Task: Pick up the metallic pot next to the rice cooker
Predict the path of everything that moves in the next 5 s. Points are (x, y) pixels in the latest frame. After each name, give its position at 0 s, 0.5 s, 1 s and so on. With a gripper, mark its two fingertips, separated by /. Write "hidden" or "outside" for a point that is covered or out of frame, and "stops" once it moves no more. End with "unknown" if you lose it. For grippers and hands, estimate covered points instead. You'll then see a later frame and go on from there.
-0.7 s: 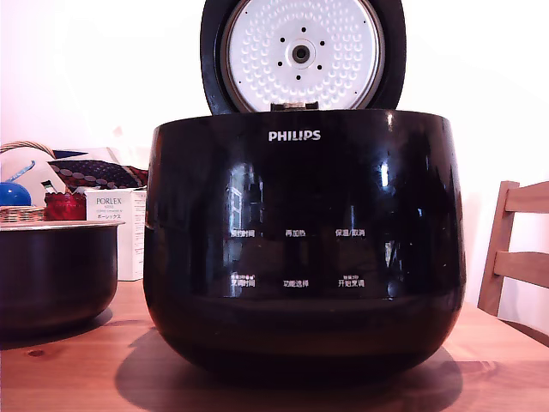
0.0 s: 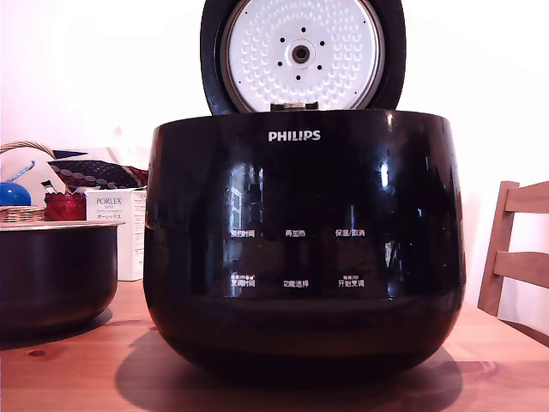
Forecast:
dark metallic pot: (27, 277) (27, 277) (27, 277) (27, 277) (27, 277) (28, 277) (29, 277) (28, 277) (29, 275) (29, 242) (42, 179)
black robot gripper: outside outside outside outside (5, 252)/(21, 246) (8, 253)/(24, 247) (11, 257)/(24, 252) (11, 260)/(19, 256) (8, 253)/(15, 250) (5, 215)/(12, 213) (21, 153)/(27, 152)

